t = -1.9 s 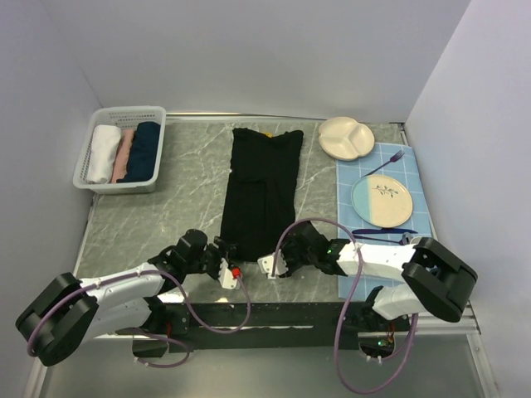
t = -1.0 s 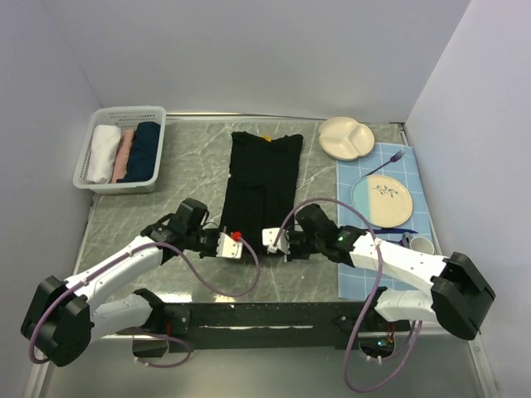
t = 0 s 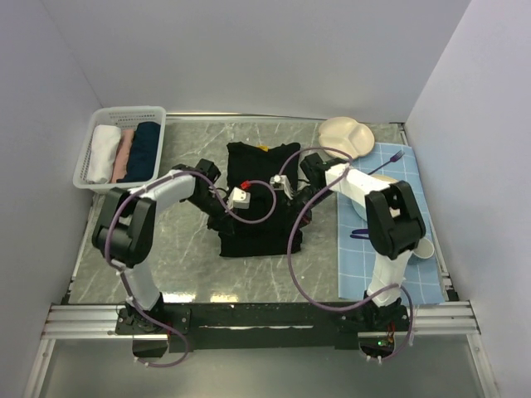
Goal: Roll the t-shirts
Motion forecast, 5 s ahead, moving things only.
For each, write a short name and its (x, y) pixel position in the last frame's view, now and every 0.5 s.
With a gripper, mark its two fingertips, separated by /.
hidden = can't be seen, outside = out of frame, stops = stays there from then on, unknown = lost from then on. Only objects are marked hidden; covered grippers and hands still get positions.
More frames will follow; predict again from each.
robot's left gripper: (234, 233)/(234, 234) (234, 236)/(234, 237) (234, 236)/(234, 236) (234, 236)/(234, 236) (234, 236)/(234, 236) (234, 236)/(234, 236) (218, 197)/(224, 208) (223, 233)/(228, 252) (234, 238)/(235, 257) (238, 242)/(238, 244) (238, 237)/(238, 239)
robot's right gripper: (287, 232)/(287, 232) (287, 237)/(287, 236) (298, 230)/(304, 223) (296, 262)/(294, 238) (286, 256)/(283, 235) (282, 246)/(280, 233) (282, 244)/(282, 241) (284, 244)/(284, 241) stops

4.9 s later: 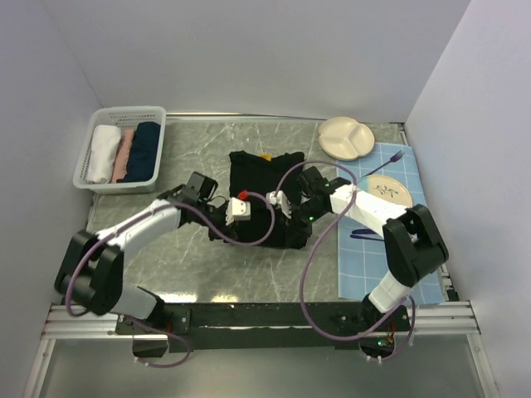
robot's left gripper: (238, 235)/(238, 237) (237, 235)/(237, 236) (239, 229)/(239, 229) (239, 229)/(239, 229) (239, 229)/(240, 230) (239, 229)/(240, 230) (239, 229)/(240, 230) (238, 228)/(239, 229) (224, 201)/(232, 220) (223, 221)/(228, 243) (232, 220)/(234, 242)
robot's right gripper: (287, 243)/(287, 241) (285, 235)/(286, 234) (287, 232)/(288, 232) (312, 215)/(319, 205) (289, 251)/(288, 227) (287, 244)/(286, 223) (289, 247)/(286, 230) (286, 235)/(285, 231) stops

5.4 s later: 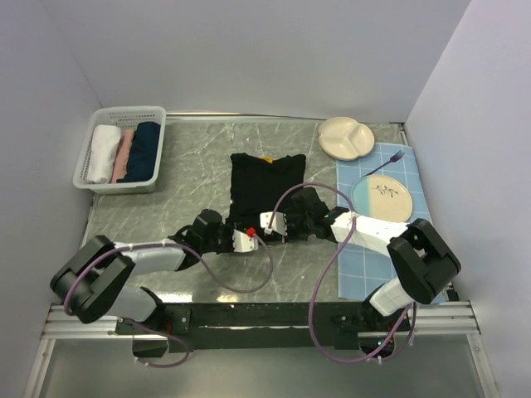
black t-shirt with daisy print: (267, 198) (271, 207) (273, 211) (275, 211) stops
robot's left gripper: (238, 230)/(239, 239) (240, 229)/(240, 230) (247, 232)/(247, 232) (249, 225)/(249, 225) (250, 224)/(250, 225) (250, 225)/(250, 226) (250, 226)/(250, 226) (250, 225)/(250, 226) (228, 195)/(234, 209) (245, 228)/(246, 246) (251, 230)/(251, 231)
robot's right gripper: (285, 234)/(285, 232) (287, 239)/(287, 237) (294, 241)/(294, 240) (296, 231)/(296, 231) (311, 222)/(316, 216) (300, 261)/(301, 234) (299, 253)/(298, 229) (296, 243)/(295, 231) stops

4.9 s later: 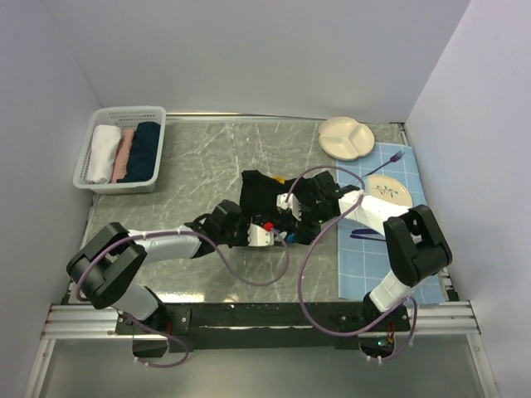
black t-shirt with daisy print: (278, 209) (277, 221) (276, 222) (276, 220) (278, 217) (279, 215) (279, 215) (279, 214) (279, 212) stops
robot's left gripper: (251, 231)/(251, 233) (253, 227)/(253, 227) (251, 231)/(251, 231) (255, 219)/(255, 219) (258, 216)/(258, 216) (259, 213)/(259, 213) (259, 214)/(259, 214) (256, 211)/(258, 213) (240, 208)/(244, 227) (245, 209)/(247, 230) (252, 213)/(252, 218)
robot's right gripper: (296, 240)/(296, 235) (299, 244)/(299, 241) (300, 240)/(300, 239) (301, 233)/(302, 232) (301, 234)/(305, 231) (303, 237)/(314, 211) (299, 251)/(302, 224) (300, 240)/(300, 231) (297, 234)/(298, 230) stops

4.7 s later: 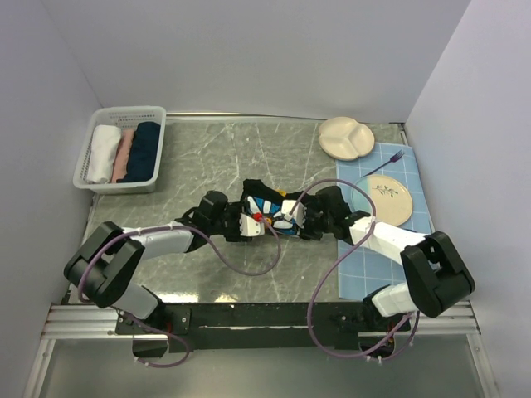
black t-shirt with daisy print: (281, 211) (281, 207) (275, 222) (275, 213) (274, 207) (273, 206) (272, 204) (270, 200) (268, 195) (269, 192) (272, 192)
robot's left gripper: (247, 210)/(248, 229) (254, 208)/(254, 209) (251, 223)/(251, 224) (254, 201)/(255, 202) (254, 199)/(254, 199) (255, 200)/(255, 199) (254, 200)/(256, 200) (253, 199)/(256, 198) (233, 173)/(241, 183) (252, 194)/(256, 211) (261, 194)/(263, 211)
robot's right gripper: (297, 232)/(298, 228) (299, 227)/(300, 223) (300, 231)/(301, 228) (301, 209)/(302, 208) (298, 200)/(302, 200) (295, 199)/(306, 176) (292, 217)/(294, 191) (292, 208)/(290, 187) (286, 198)/(284, 182) stops

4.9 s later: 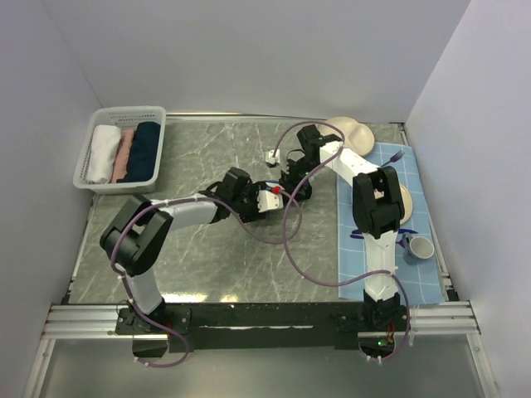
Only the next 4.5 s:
black t-shirt with daisy print: (272, 192) (273, 191) (274, 189) (270, 184) (243, 163) (184, 133) (106, 106) (99, 112) (121, 129) (131, 136)
robot's left gripper: (259, 197)/(261, 214) (260, 189)/(264, 212) (270, 186)/(273, 207) (271, 189)/(271, 191) (247, 161)/(248, 163) (180, 128)/(183, 129) (100, 99)/(103, 100) (102, 116)/(104, 117) (128, 141)/(130, 143) (123, 125)/(125, 127)
robot's right gripper: (286, 199)/(286, 186) (287, 197)/(287, 185) (286, 197)/(286, 185) (290, 186)/(298, 170) (310, 159)/(329, 150) (311, 168)/(331, 161) (310, 173)/(329, 169) (308, 175)/(327, 172) (309, 175)/(327, 171) (313, 176)/(332, 171)

